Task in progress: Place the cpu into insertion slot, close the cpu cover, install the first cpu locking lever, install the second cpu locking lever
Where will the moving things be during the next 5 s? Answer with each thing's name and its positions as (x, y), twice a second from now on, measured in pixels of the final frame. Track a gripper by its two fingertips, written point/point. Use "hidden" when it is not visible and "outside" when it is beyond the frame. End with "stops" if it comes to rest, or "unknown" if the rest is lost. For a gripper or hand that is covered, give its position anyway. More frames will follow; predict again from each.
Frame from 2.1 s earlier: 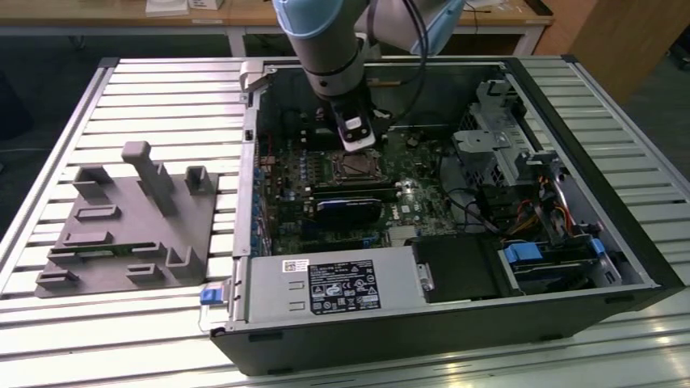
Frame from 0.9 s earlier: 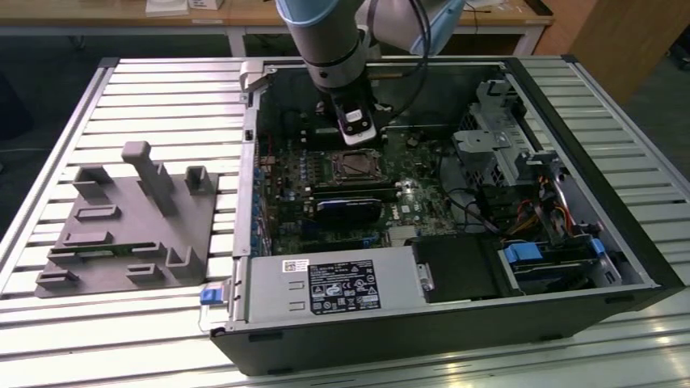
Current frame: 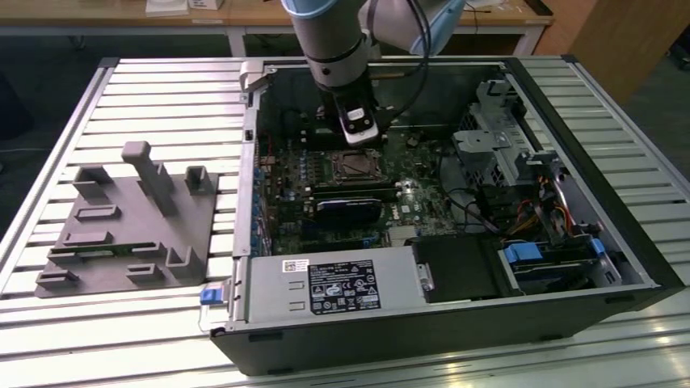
gripper: (363, 151)/(362, 151) (359, 156)/(358, 156) (355, 159)/(355, 159) (356, 163)/(356, 163) (356, 166)/(356, 166) (357, 168)/(356, 168) (357, 167)/(356, 167) (357, 162)/(357, 162) stops

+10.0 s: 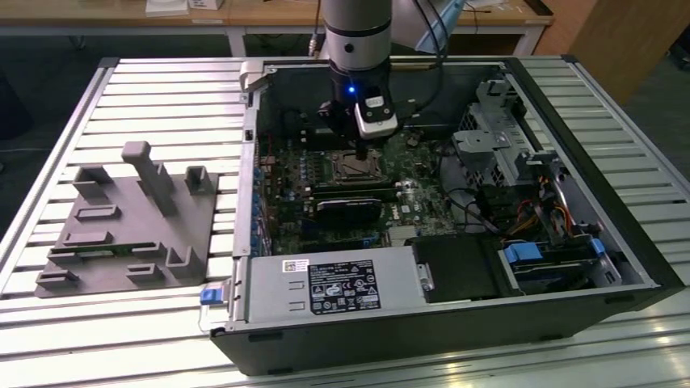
metal cpu locking lever: (339, 147) (339, 148) (339, 150) (339, 152) (338, 154) (337, 156) (336, 157) (335, 159) (335, 161) stops
gripper: (363, 162)/(362, 161) (364, 165)/(364, 165) (365, 169)/(364, 169) (365, 173)/(365, 173) (364, 174)/(364, 174) (360, 176)/(360, 175) (356, 177)/(356, 177) (352, 178)/(352, 178) stops

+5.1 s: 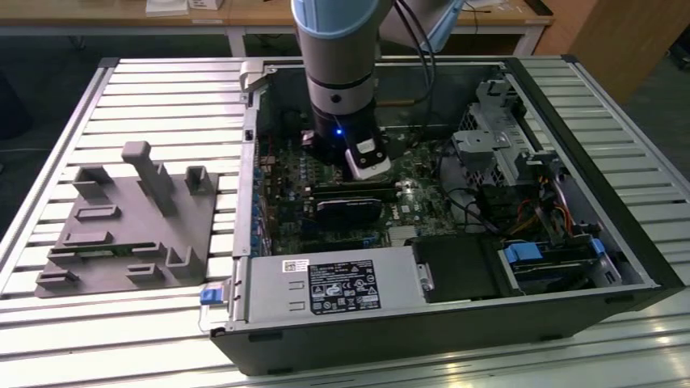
gripper: (349, 181)/(348, 181) (347, 181)/(346, 181) (344, 183)/(344, 183) (340, 184)/(340, 184) (338, 183)/(338, 183) (337, 183)/(336, 183) (336, 182)/(335, 182) (335, 182)/(334, 182) (335, 182)/(334, 182) (335, 173)/(335, 173) (335, 166)/(335, 165)

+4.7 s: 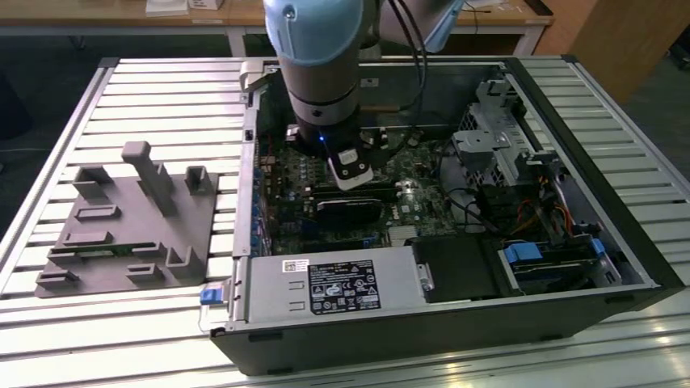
gripper: (335, 170)/(335, 170) (336, 164)/(335, 164) (337, 162)/(337, 162) (343, 163)/(342, 163) (347, 165)/(347, 165) (350, 170)/(350, 170) (351, 174)/(351, 174) (350, 175)/(350, 175) (347, 176)/(346, 176) stops

